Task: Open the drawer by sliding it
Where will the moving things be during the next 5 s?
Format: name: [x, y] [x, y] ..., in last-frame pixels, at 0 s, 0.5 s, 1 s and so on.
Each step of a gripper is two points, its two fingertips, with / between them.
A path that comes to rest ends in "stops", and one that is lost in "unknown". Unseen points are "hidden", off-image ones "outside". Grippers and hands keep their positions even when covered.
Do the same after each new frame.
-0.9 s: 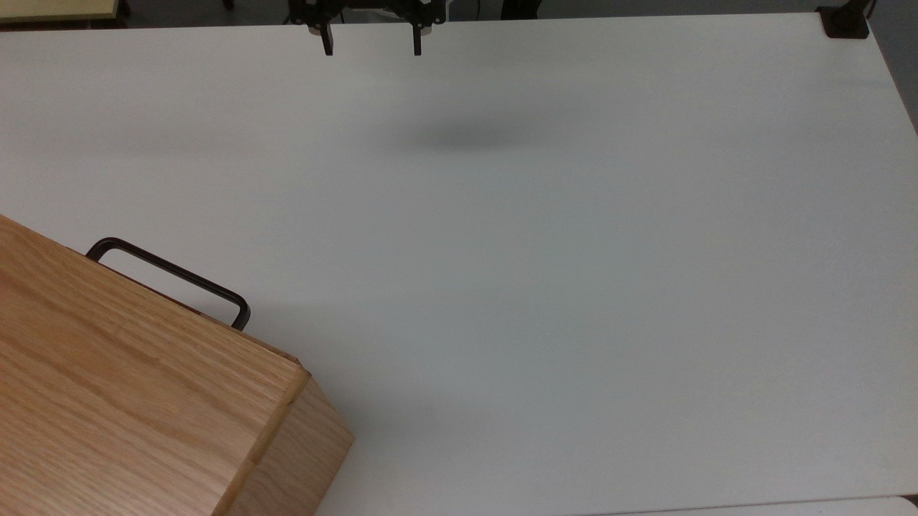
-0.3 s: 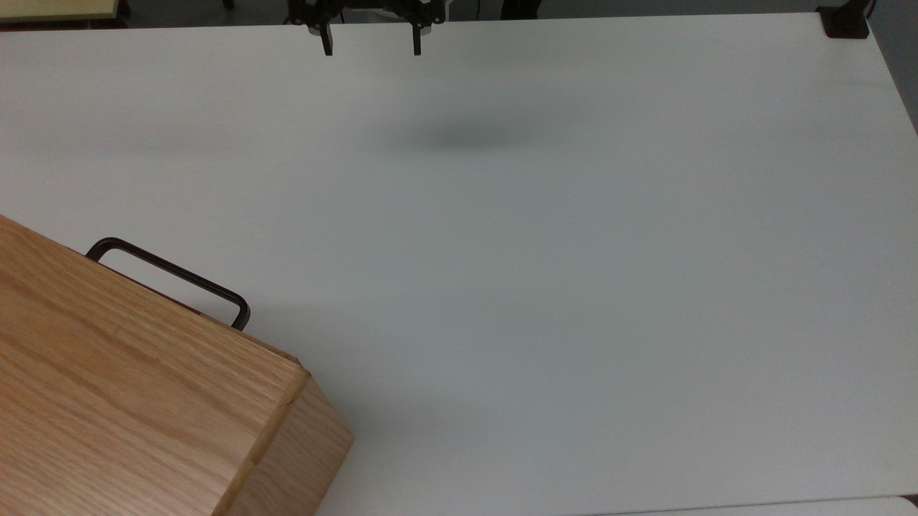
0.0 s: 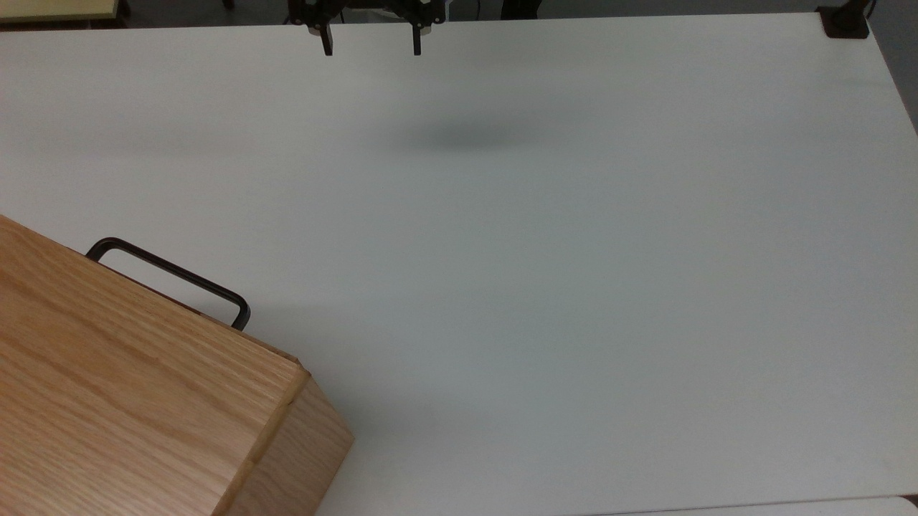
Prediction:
wooden drawer with black handle: [103, 420] [103, 420] [103, 420] [103, 420] [103, 420] [103, 420] [103, 420] [103, 420] [110, 409] [135, 368] [166, 323]
gripper: [334, 51]/[414, 50] [324, 51]/[404, 51] [287, 82]/[342, 118] [270, 150]/[280, 196] [214, 186]/[189, 223] [195, 231]/[159, 267] [189, 254]/[169, 274] [181, 263]/[166, 278] [177, 265]/[169, 274] [208, 219]/[203, 228] [240, 173]/[237, 183]

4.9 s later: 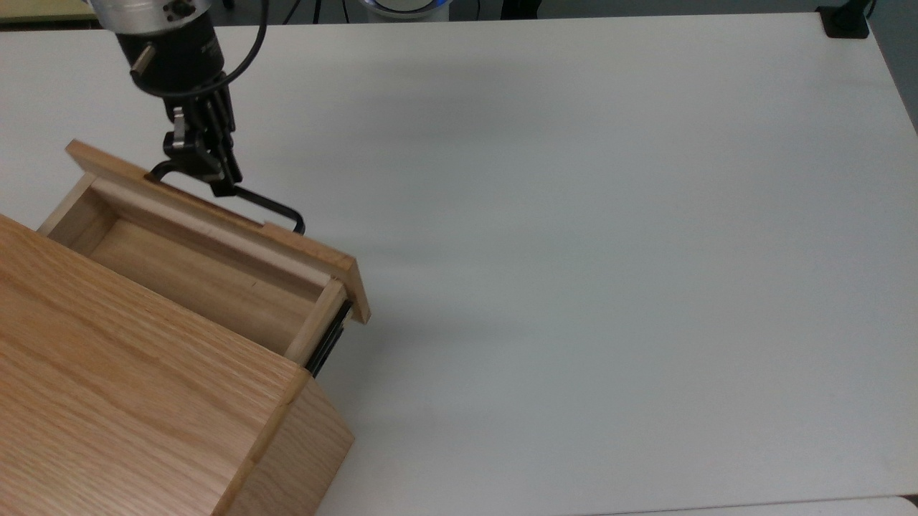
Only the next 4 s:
wooden drawer with black handle: [161, 331] [186, 295] [204, 265] [215, 240] [219, 230] stops
gripper: [231, 186]/[227, 196] [256, 151]/[254, 161] [271, 121]/[270, 131] [279, 86]/[280, 97] [290, 48]/[316, 93] [273, 13]/[325, 48] [268, 27]/[348, 39] [255, 34]/[338, 36] [281, 35]/[364, 40]

